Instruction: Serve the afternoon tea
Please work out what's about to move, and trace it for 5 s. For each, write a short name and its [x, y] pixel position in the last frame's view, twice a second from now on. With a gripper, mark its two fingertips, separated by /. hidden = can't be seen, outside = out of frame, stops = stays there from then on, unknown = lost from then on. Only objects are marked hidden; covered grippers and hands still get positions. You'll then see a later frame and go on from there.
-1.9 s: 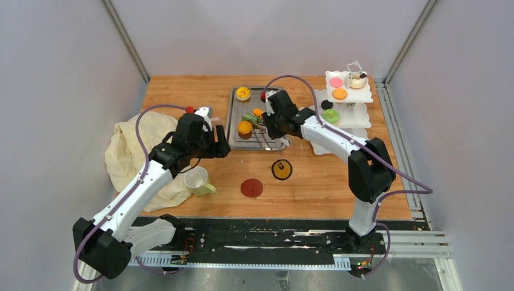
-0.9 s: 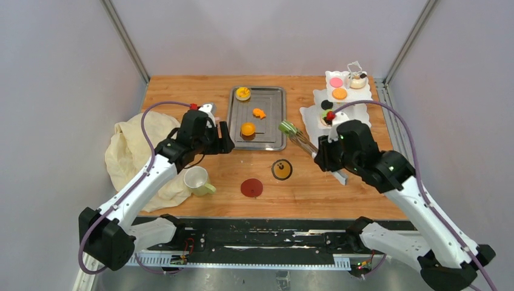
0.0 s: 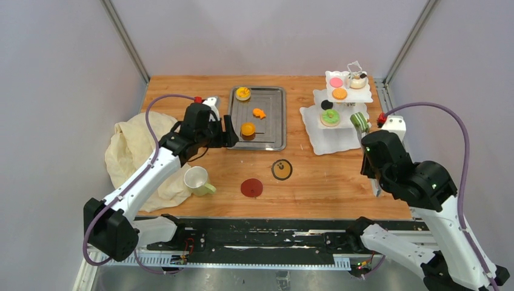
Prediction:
green striped cake slice: [360, 122] [361, 117] [354, 112] [351, 114] [349, 115] [349, 115] hidden [349, 115] stops
metal serving tongs: [369, 158] [366, 151] [361, 141] [359, 141] [358, 144] [342, 159] [300, 138] [280, 123] [274, 119] stops
robot's left gripper: [222, 139]/[238, 138] [220, 140]/[236, 140] [219, 141]/[235, 141] [216, 142]/[233, 142] [217, 143]/[234, 143] [217, 141]/[234, 141] [190, 141]/[210, 140] [182, 150]/[203, 148] [186, 153]/[208, 151] stops
robot's right gripper: [366, 160]/[374, 161] [364, 154]/[372, 155] [359, 143]/[366, 144] [354, 141]/[364, 143] [355, 144]/[366, 145] [339, 163]/[347, 160] [297, 146]/[303, 142] [278, 121]/[285, 118] [274, 122]/[282, 118] stops

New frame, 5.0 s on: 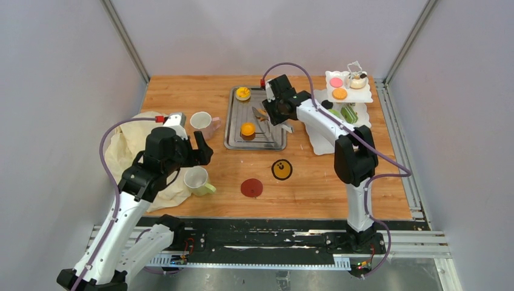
small orange fish-shaped cookie: [263, 114] [273, 113] [291, 144] [317, 147] [325, 143] [326, 136] hidden hidden [316, 132] stops
metal serving tongs: [273, 120] [284, 122] [308, 159] [330, 164] [334, 161] [330, 151] [324, 146] [323, 144] [329, 153] [329, 162] [327, 159]
robot's left gripper: [190, 151]/[212, 150] [197, 147]/[218, 146] [207, 147]/[226, 147] [212, 145]/[231, 145] stops
robot's right gripper: [272, 122]/[278, 119] [284, 124]/[290, 121] [307, 160]/[313, 157] [330, 166]/[338, 166] [333, 160]/[341, 161] [326, 149]/[334, 150] [322, 147]/[329, 147] [321, 144]/[328, 145] [326, 150]/[332, 151] [328, 162]/[331, 162] [326, 160]/[328, 160]

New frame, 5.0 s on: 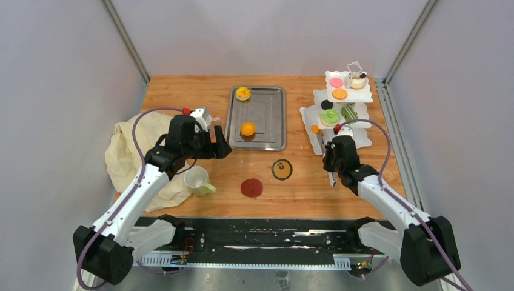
round orange pastry: [248, 129] [248, 129] [248, 129] [248, 129] [248, 129] [247, 128] [247, 127] [278, 134] [308, 139] [338, 137] hidden
metal serving tongs: [327, 158] [328, 156] [324, 160] [301, 157] [277, 142] [271, 139] [271, 143] [299, 158] [325, 166] [346, 164] [353, 154]
robot's left gripper: [212, 149]/[231, 149] [210, 149]/[230, 149] [211, 150]/[231, 150] [210, 149]/[229, 149] [204, 151]/[224, 151] [203, 156]/[223, 156] [202, 157]/[222, 157] [202, 155]/[222, 155] [207, 153]/[226, 152] stops
robot's right gripper: [326, 159]/[328, 160] [325, 151]/[328, 151] [325, 160]/[328, 160] [298, 158]/[300, 158] [274, 143]/[279, 143] [268, 141]/[275, 141] [265, 142]/[266, 142] [292, 150]/[294, 150] [326, 175]/[328, 175] [346, 170]/[348, 171] [354, 155]/[355, 156]

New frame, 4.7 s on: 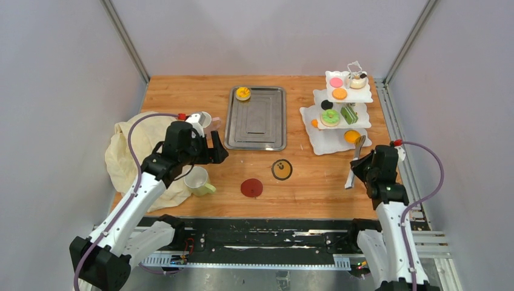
metal serving tongs: [355, 162] [352, 148] [350, 141] [346, 149] [341, 164] [312, 177] [286, 139] [260, 101] [255, 95] [255, 102] [254, 103]
robot's right gripper: [353, 163]/[355, 164] [352, 148]/[353, 149] [345, 140]/[348, 143] [352, 146]/[356, 151] [338, 165]/[341, 168] [310, 181]/[313, 181] [281, 134]/[284, 134] [257, 101]/[261, 101] [253, 98]/[260, 98] [253, 105]/[260, 106] [254, 106]/[255, 106]

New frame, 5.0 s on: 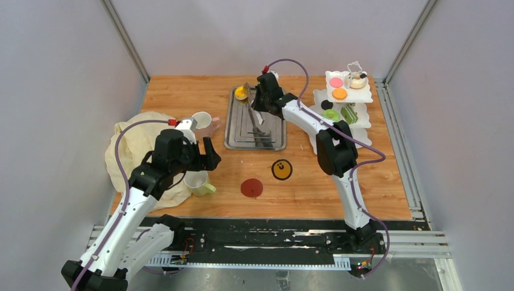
yellow fruit tart: [241, 93] [249, 111] [262, 129] [295, 144] [323, 150] [332, 145] [339, 137] [338, 140] stops
metal serving tongs: [254, 103] [268, 123] [286, 145] [319, 167] [337, 171] [342, 165] [346, 158] [347, 159] [349, 161] [352, 166] [351, 170]
robot's left gripper: [200, 157]/[220, 158] [201, 157]/[221, 157] [204, 155]/[224, 156] [209, 156]/[228, 155] stops
robot's right gripper: [254, 106]/[255, 106] [267, 118]/[268, 118] [283, 151]/[285, 151] [318, 172]/[320, 172] [335, 175]/[337, 175] [344, 168]/[345, 169] [346, 159]/[347, 161] [345, 161]/[348, 164] [346, 160]/[352, 166] [348, 166]/[355, 171] [365, 174]/[371, 178]

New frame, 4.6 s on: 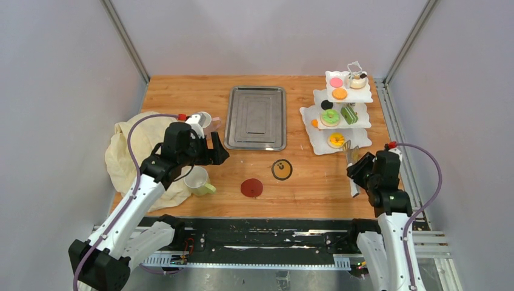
pale green mug: [198, 181] [198, 181] [198, 181] [198, 181] [198, 181] [198, 181] [198, 181] [212, 175] [238, 165] [264, 154] [281, 155]
robot's left gripper: [209, 154]/[229, 154] [210, 154]/[229, 154] [210, 154]/[229, 154] [208, 152]/[227, 152] [211, 153]/[233, 156] [193, 145]/[218, 145] [159, 160]/[183, 150] [161, 162]/[184, 150] [162, 162]/[185, 151] [169, 164]/[192, 154] [184, 168]/[207, 164]
robot's right gripper: [350, 168]/[357, 173] [369, 176]/[374, 180] [351, 174]/[358, 180] [338, 162]/[352, 174] [329, 155]/[346, 159] [276, 185]/[290, 174] [217, 193]/[226, 175] [210, 197]/[220, 181] [211, 189]/[212, 187] [248, 173]/[250, 172] [290, 171]/[292, 170]

